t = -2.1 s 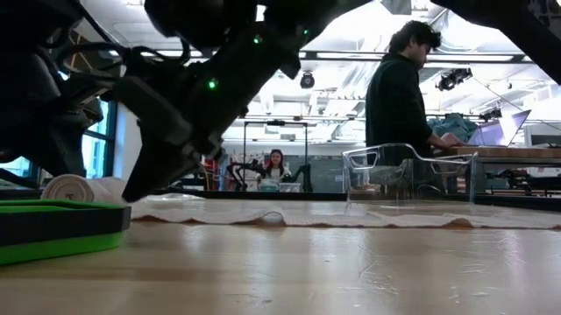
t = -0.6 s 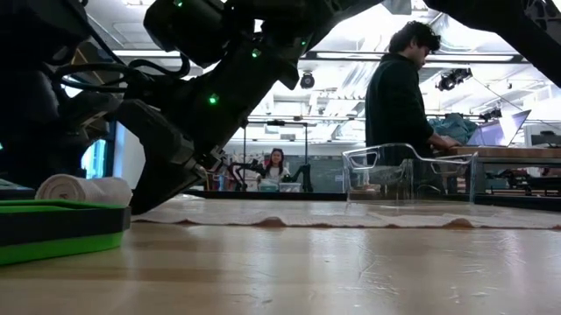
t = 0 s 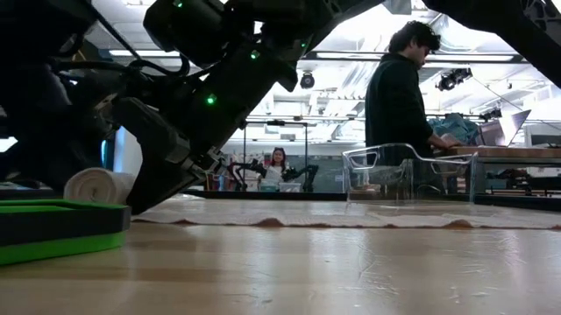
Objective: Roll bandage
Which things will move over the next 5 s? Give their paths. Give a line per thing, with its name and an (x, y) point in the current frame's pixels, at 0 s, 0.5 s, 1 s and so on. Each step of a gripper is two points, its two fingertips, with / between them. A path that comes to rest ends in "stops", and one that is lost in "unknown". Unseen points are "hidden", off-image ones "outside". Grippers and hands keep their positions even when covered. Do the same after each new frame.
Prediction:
beige elastic bandage: (252, 210) (249, 207) (253, 211) (253, 211) (253, 211) (253, 211) (254, 211) (256, 211) (254, 210) (246, 208) (238, 207)
robot's left gripper: (92, 205)/(103, 197) (101, 189)/(115, 176) (119, 179)/(131, 165) (122, 168)/(133, 154) (98, 174)/(112, 156) (97, 195)/(122, 167) (103, 211)/(130, 186) (124, 197)/(127, 195) (125, 193)/(127, 192) (110, 180)/(111, 179) (88, 172)/(89, 171)
robot's right gripper: (133, 212)/(133, 212) (133, 194)/(133, 194) (160, 199)/(160, 199) (176, 151)/(176, 151) (213, 156)/(213, 156) (233, 121)/(233, 121) (250, 114)/(250, 114) (308, 135)/(308, 135) (279, 199)/(279, 199) (289, 208)/(289, 208) (310, 231)/(310, 231)

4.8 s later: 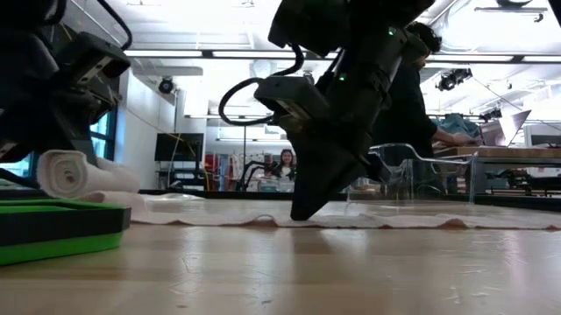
beige elastic bandage: (238, 207) (238, 207) (238, 207) (237, 205) (234, 204) (227, 206) (223, 207) (225, 207) (233, 207) (239, 207) (246, 208)
robot's left gripper: (89, 177)/(90, 176) (88, 148)/(89, 148) (95, 168)/(96, 167) (101, 152)/(102, 151) (85, 158)/(86, 158) (66, 165)/(67, 165) (56, 167)/(57, 167) (64, 173)/(65, 173) (83, 174)/(84, 174) (102, 171)/(109, 168) (128, 164)/(137, 160)
robot's right gripper: (300, 226)/(300, 226) (313, 231)/(313, 231) (310, 231)/(310, 231) (305, 229)/(305, 229) (300, 225)/(300, 225) (302, 228)/(302, 228) (296, 222)/(296, 222) stops

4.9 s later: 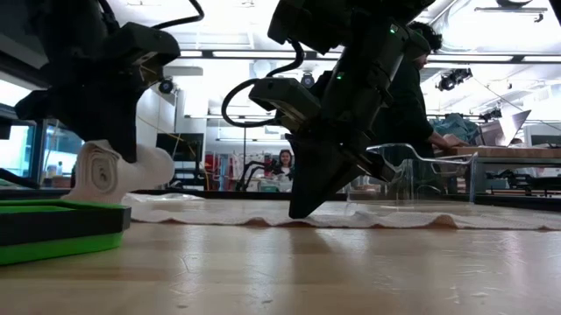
beige elastic bandage: (245, 207) (250, 212) (250, 212) (250, 212) (250, 212) (250, 212) (250, 212) (250, 212) (251, 212) (258, 213) (265, 214)
robot's left gripper: (124, 165)/(132, 162) (134, 165)/(155, 154) (99, 164)/(124, 150) (90, 162)/(116, 133) (106, 164)/(128, 137) (125, 165)/(145, 146) (130, 158)/(130, 158) (141, 159)/(141, 159) (140, 183)/(140, 183) (147, 195)/(147, 195) (174, 193)/(174, 193)
robot's right gripper: (294, 218)/(294, 218) (294, 218)/(294, 218) (294, 218)/(294, 218) (294, 218)/(294, 218) (294, 218)/(294, 218) (294, 218)/(294, 218) (294, 219)/(294, 219) (295, 219)/(295, 219) (295, 219)/(295, 219) (308, 224)/(308, 224) (328, 232)/(328, 232)

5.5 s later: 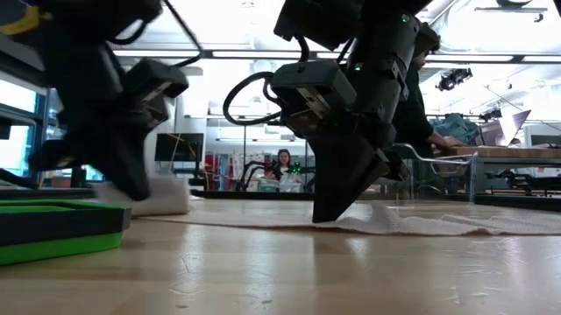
robot's left gripper: (140, 201)/(140, 201) (131, 200)/(131, 200) (146, 149)/(146, 149) (31, 170)/(31, 170) (30, 216)/(30, 216) (98, 216)/(98, 216) (121, 205)/(121, 205) (118, 187)/(118, 187) (103, 167)/(103, 167) (75, 192)/(75, 192) (106, 195)/(106, 195)
robot's right gripper: (324, 232)/(324, 232) (312, 228)/(312, 228) (295, 202)/(295, 202) (205, 147)/(205, 147) (202, 189)/(202, 189) (189, 189)/(189, 189) (191, 192)/(191, 192) (198, 200)/(198, 200) (213, 185)/(213, 185) (217, 187)/(217, 187) (213, 181)/(213, 181)

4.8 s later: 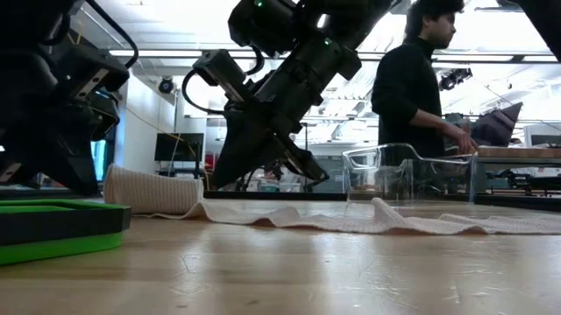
robot's left gripper: (92, 194)/(92, 194) (123, 196)/(123, 196) (133, 193)/(133, 193) (152, 158)/(152, 158) (113, 170)/(113, 170) (127, 163)/(127, 163) (118, 130)/(118, 130) (175, 110)/(175, 110) (197, 163)/(197, 163) (192, 203)/(192, 203) (165, 218)/(165, 218)
robot's right gripper: (215, 183)/(215, 183) (212, 189)/(212, 189) (212, 190)/(212, 190) (200, 180)/(200, 180) (188, 168)/(188, 168) (181, 155)/(181, 155) (191, 149)/(191, 149) (244, 153)/(244, 153) (261, 172)/(261, 172) (264, 194)/(264, 194) (304, 220)/(304, 220)

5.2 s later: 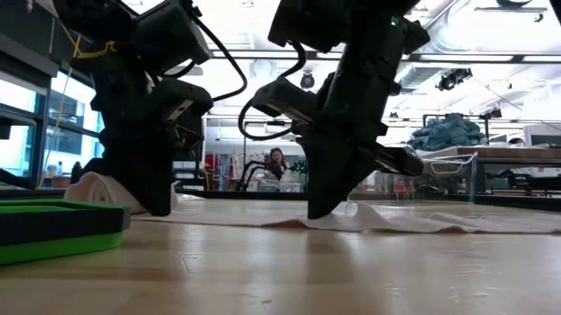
robot's left gripper: (158, 222)/(158, 222) (143, 226)/(143, 226) (150, 211)/(150, 211) (165, 202)/(165, 202) (182, 173)/(182, 173) (176, 205)/(176, 205) (132, 216)/(132, 216) (108, 207)/(108, 207) (97, 187)/(97, 187) (44, 194)/(44, 194) (41, 215)/(41, 215)
robot's right gripper: (316, 223)/(316, 223) (321, 223)/(321, 223) (323, 224)/(323, 224) (304, 219)/(304, 219) (296, 182)/(296, 182) (339, 154)/(339, 154) (468, 147)/(468, 147) outside (545, 191)/(545, 191) (377, 171)/(377, 171) (256, 149)/(256, 149)

